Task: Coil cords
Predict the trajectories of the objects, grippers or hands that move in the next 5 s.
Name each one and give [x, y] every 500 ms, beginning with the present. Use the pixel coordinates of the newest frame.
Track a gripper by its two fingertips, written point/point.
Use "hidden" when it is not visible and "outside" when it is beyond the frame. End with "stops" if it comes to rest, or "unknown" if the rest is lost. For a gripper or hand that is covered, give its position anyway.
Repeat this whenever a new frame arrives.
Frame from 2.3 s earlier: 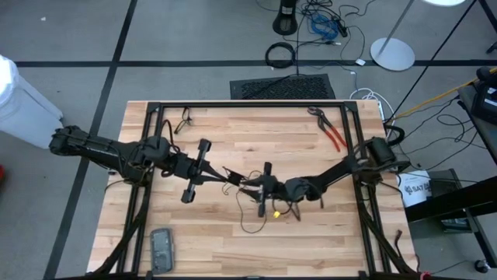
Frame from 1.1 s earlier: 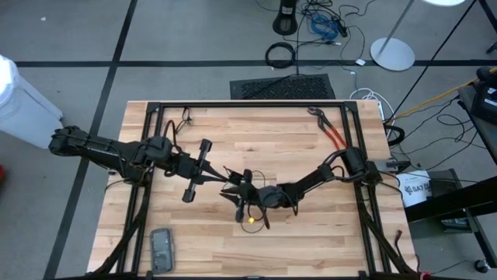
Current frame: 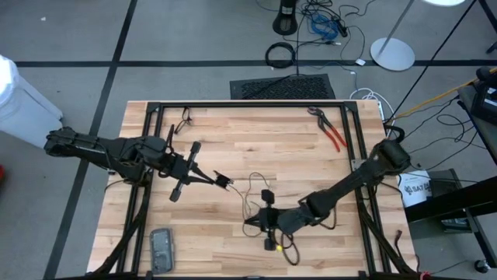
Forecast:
black spool: [222, 181] [222, 181] [223, 183] [224, 184] [226, 185] [232, 183] [234, 179] [233, 185] [232, 194] [234, 199] [235, 198]
robot's left gripper: [213, 182]/[213, 182] [213, 182]/[213, 182] [208, 188]/[208, 188] [206, 194]/[206, 194] [218, 183]/[218, 184] [223, 182]/[223, 182] [224, 181]/[224, 181] [221, 187]/[221, 187] [223, 193]/[223, 193] stops
robot's right gripper: [244, 221]/[244, 221] [264, 221]/[264, 221] [258, 210]/[258, 210] [234, 205]/[234, 205] [242, 231]/[242, 231] [263, 240]/[263, 240] [271, 233]/[271, 233] [267, 210]/[267, 210] [252, 177]/[252, 177] [235, 174]/[235, 174] [229, 181]/[229, 181]

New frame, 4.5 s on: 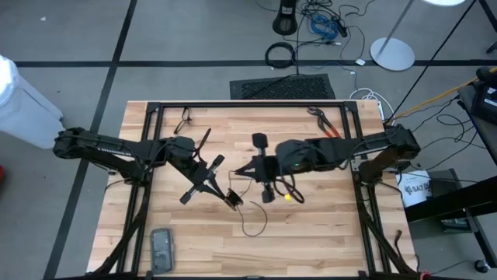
black spool: [234, 199] [235, 198] [229, 206] [227, 198] [228, 195] [228, 194] [230, 191] [230, 190] [230, 189] stops
robot's left gripper: [224, 197]/[224, 197] [225, 196]/[225, 196] [219, 204]/[219, 204] [218, 195]/[218, 195] [218, 194]/[217, 194] [219, 192]/[219, 192] [219, 191]/[219, 191] [220, 189]/[220, 190] [220, 190]/[220, 190] [219, 189]/[219, 189] [221, 185]/[221, 185]
robot's right gripper: [236, 173]/[236, 173] [229, 181]/[229, 181] [229, 187]/[229, 187] [233, 206]/[233, 206] [239, 218]/[239, 218] [243, 217]/[243, 217] [247, 199]/[247, 199] [240, 187]/[240, 187] [240, 186]/[240, 184] [257, 205]/[256, 199] [249, 207]/[251, 202]

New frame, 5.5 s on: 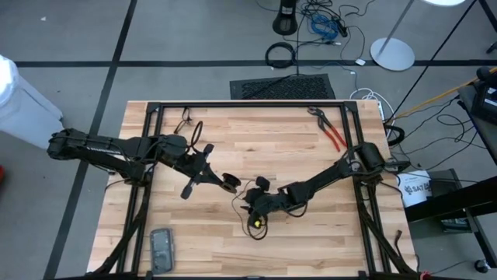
black spool: [230, 183] [230, 183] [230, 183] [229, 183] [232, 181] [232, 166] [228, 170] [231, 186] [235, 202] [237, 201] [235, 185]
thin black cord: [249, 206] [249, 206] [249, 207] [248, 208] [251, 210] [261, 219] [268, 223] [272, 211] [277, 200] [265, 177] [256, 174]
robot's left gripper: [221, 183]/[221, 183] [221, 183]/[221, 183] [221, 183]/[221, 183] [220, 184]/[220, 184] [222, 182]/[222, 182] [221, 167]/[221, 167] [218, 168]/[218, 169] [216, 180]/[216, 180] [225, 199]/[225, 199] [227, 203]/[227, 203] [229, 197]/[229, 197]
robot's right gripper: [241, 206]/[243, 199] [242, 202]/[244, 195] [243, 200]/[244, 198] [247, 208]/[247, 208] [266, 229]/[266, 229] [291, 252]/[291, 252] [304, 256]/[304, 256] [304, 226]/[304, 226] [276, 182]/[276, 182] [270, 147]/[270, 147] [280, 159]/[280, 159]

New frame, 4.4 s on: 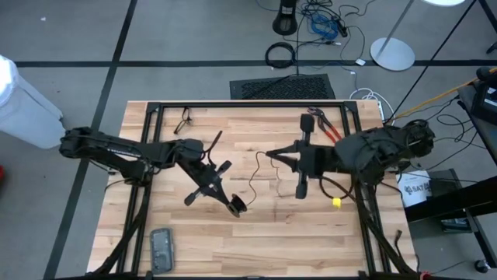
black spool: [237, 205] [236, 189] [235, 173] [232, 169] [233, 167] [233, 167] [231, 174] [231, 178] [230, 177] stops
thin black cord: [267, 178] [258, 175] [249, 171] [245, 166] [245, 164] [246, 170] [255, 185] [255, 191] [254, 195] [255, 195] [257, 192]
robot's left gripper: [227, 203]/[227, 203] [230, 198]/[230, 198] [225, 176]/[225, 176] [222, 171]/[222, 171] [223, 168]/[223, 169] [223, 169]/[223, 169] [221, 176]/[221, 176] [220, 181]/[220, 181] [221, 179]/[221, 179] [221, 178]/[221, 178] [218, 177]/[217, 177]
robot's right gripper: [267, 154]/[267, 154] [281, 150]/[281, 150] [253, 168]/[253, 167] [234, 166]/[236, 160] [235, 164]/[238, 157] [247, 170]/[248, 163] [253, 205]/[255, 198] [247, 187]/[250, 181] [236, 177]/[238, 171] [233, 181]/[235, 177] [238, 186]/[238, 186]

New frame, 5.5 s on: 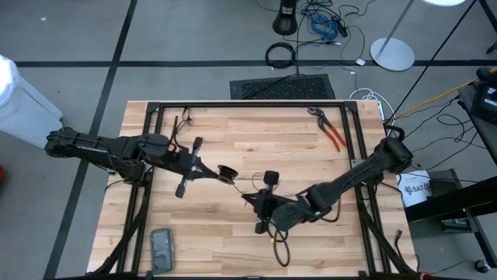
black spool: [227, 174] [224, 187] [227, 189] [226, 191] [225, 195] [227, 199] [231, 201] [228, 202] [225, 201] [221, 205] [221, 205]
thin black cord: [258, 190] [256, 190] [251, 201] [248, 202] [246, 203] [246, 203] [248, 202] [248, 202] [245, 202] stops
robot's left gripper: [217, 176]/[217, 176] [214, 187]/[214, 187] [216, 190]/[216, 190] [216, 193]/[216, 193] [215, 194]/[215, 194] [214, 198]/[214, 198] [221, 199]/[221, 199] [218, 201]/[218, 201] [216, 200]/[216, 201] [213, 204]/[213, 204] [212, 204]/[212, 204]
robot's right gripper: [242, 195]/[242, 195] [247, 187]/[247, 187] [236, 181]/[236, 181] [230, 180]/[230, 180] [226, 178]/[226, 178] [219, 181]/[219, 181] [219, 184]/[219, 184] [220, 183]/[220, 181] [215, 192]/[215, 190] [212, 199]/[212, 197] [217, 200]/[217, 198]

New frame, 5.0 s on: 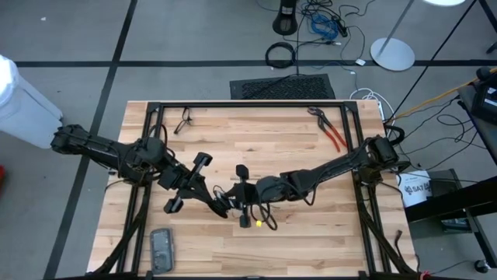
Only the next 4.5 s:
black spool: [221, 205] [222, 201] [223, 199] [223, 199] [231, 181] [230, 179] [232, 172] [232, 172] [230, 178] [235, 189]
thin black cord: [245, 198] [251, 197] [251, 198] [251, 198] [254, 200] [259, 200] [258, 192] [254, 187] [251, 186] [249, 191]
robot's left gripper: [212, 204]/[212, 204] [213, 200]/[213, 200] [214, 198]/[214, 198] [214, 198]/[214, 198] [221, 184]/[221, 184] [220, 181]/[220, 181] [223, 171]/[223, 171] [222, 175]/[222, 176] [221, 178]/[221, 178] [222, 192]/[222, 192]
robot's right gripper: [217, 200]/[217, 198] [226, 205]/[226, 203] [232, 203]/[232, 201] [233, 202]/[233, 202] [237, 209]/[237, 209] [253, 209]/[253, 209] [258, 199]/[258, 199] [245, 170]/[245, 170] [240, 162]/[240, 162] [234, 174]/[234, 174]

